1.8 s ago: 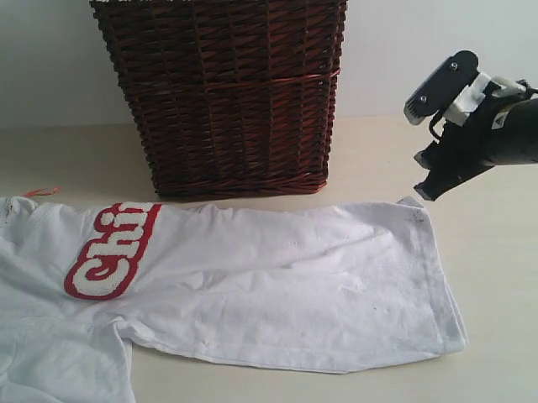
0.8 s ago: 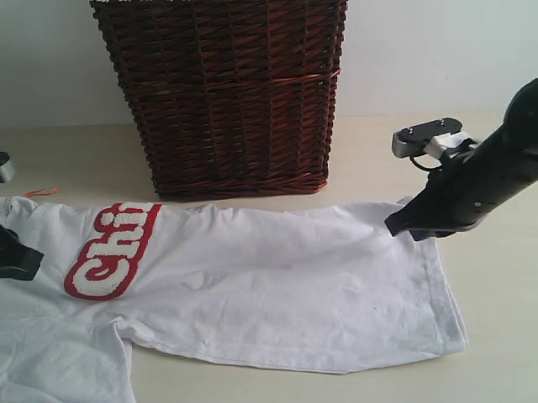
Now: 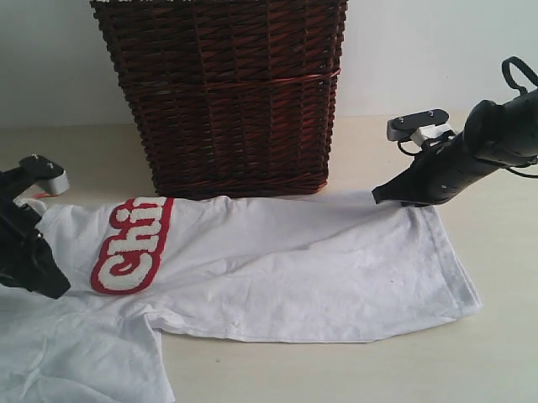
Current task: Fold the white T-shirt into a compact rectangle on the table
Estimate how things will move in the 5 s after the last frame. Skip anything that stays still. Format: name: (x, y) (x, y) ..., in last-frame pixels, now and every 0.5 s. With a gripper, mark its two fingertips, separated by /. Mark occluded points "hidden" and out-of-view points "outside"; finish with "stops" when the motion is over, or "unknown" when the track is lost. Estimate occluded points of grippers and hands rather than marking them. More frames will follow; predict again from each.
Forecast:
white T-shirt with red lettering: (214, 279) (214, 279) (214, 279) (219, 280) (240, 274) (241, 274) (242, 274) (244, 274) (247, 275) stops
robot's left gripper: (81, 281)/(90, 291) (104, 393)/outside outside outside (137, 240)/(135, 249) (126, 191)/(133, 226) (141, 271)/(141, 271) (119, 208)/(145, 234) outside/(29, 234) outside/(45, 255) (58, 265)/(81, 255)
robot's right gripper: (406, 208)/(406, 208) (406, 209)/(406, 209) (407, 209)/(407, 209) (406, 209)/(407, 209) (407, 209)/(407, 209) (407, 210)/(407, 210) (407, 210)/(407, 210) (405, 210)/(411, 208) (392, 185)/(428, 181) (396, 96)/(438, 98) (393, 73)/(434, 76)

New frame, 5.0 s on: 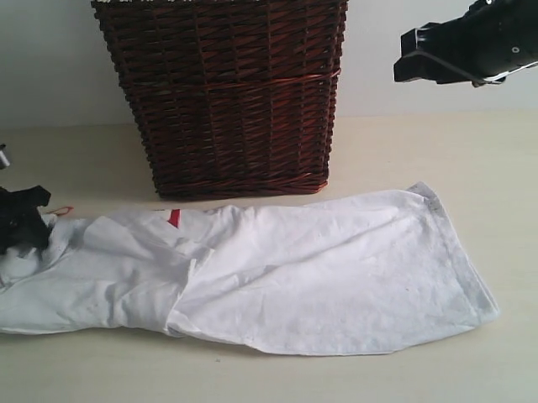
white T-shirt with red lettering: (250, 276) (219, 279) (188, 282) (167, 285) (185, 293) (202, 301) (206, 302) (222, 301) (268, 295) (291, 291) (291, 290)
robot's left gripper: (58, 265)/(81, 255) outside (5, 153)/(12, 154) (210, 194)/(216, 197) (342, 281)/(386, 322) (257, 260)/(296, 297) (277, 317)/(309, 366) (299, 344)/(302, 349) (389, 240)/(393, 244) (368, 244)/(405, 279) outside
robot's right gripper: (393, 73)/(434, 76) (399, 46)/(439, 51) (399, 43)/(439, 49) (393, 44)/(432, 51) (391, 46)/(430, 53) (391, 47)/(429, 54) (388, 55)/(426, 61) (387, 55)/(425, 62) (387, 55)/(425, 62) (391, 73)/(430, 79) (383, 199)/(420, 207)

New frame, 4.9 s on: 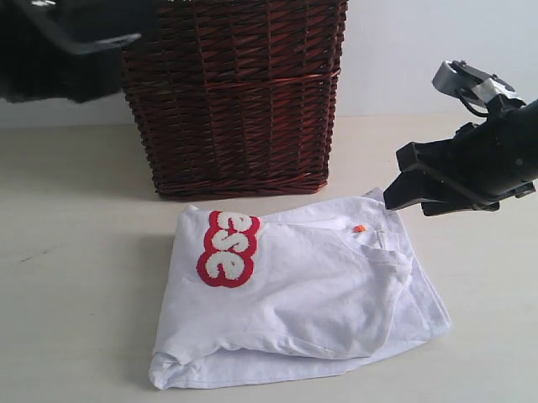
white T-shirt with red lettering: (291, 290) (291, 290) (291, 290) (291, 290) (291, 290) (291, 290) (291, 290) (291, 290) (291, 290) (289, 290) (280, 288)
robot's left gripper: (183, 1)/(184, 1) outside outside outside outside outside outside outside outside stops
robot's right gripper: (383, 201)/(421, 208) (382, 197)/(420, 205) (382, 197)/(420, 205) (382, 197)/(420, 205) (382, 197)/(420, 205) (382, 197)/(419, 205) (381, 192)/(418, 201) (382, 183)/(419, 192) (412, 254)/(453, 260) (363, 297)/(403, 310) (356, 285)/(376, 294)

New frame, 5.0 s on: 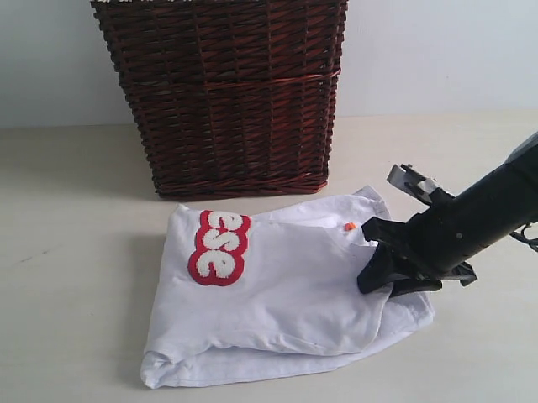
white T-shirt with red lettering: (280, 288) (281, 290) (371, 256) (414, 237) (414, 237) (414, 237) (366, 281) (360, 285) (300, 273) (285, 270) (285, 269)
robot's right gripper: (356, 285)/(376, 294) (357, 258)/(360, 259) (451, 189)/(455, 188) (488, 168)/(505, 162) (442, 166)/(464, 166) (352, 266)/(353, 266) (245, 297)/(246, 297) (324, 283)/(325, 283) (233, 284)/(234, 284) (233, 183)/(233, 183) outside

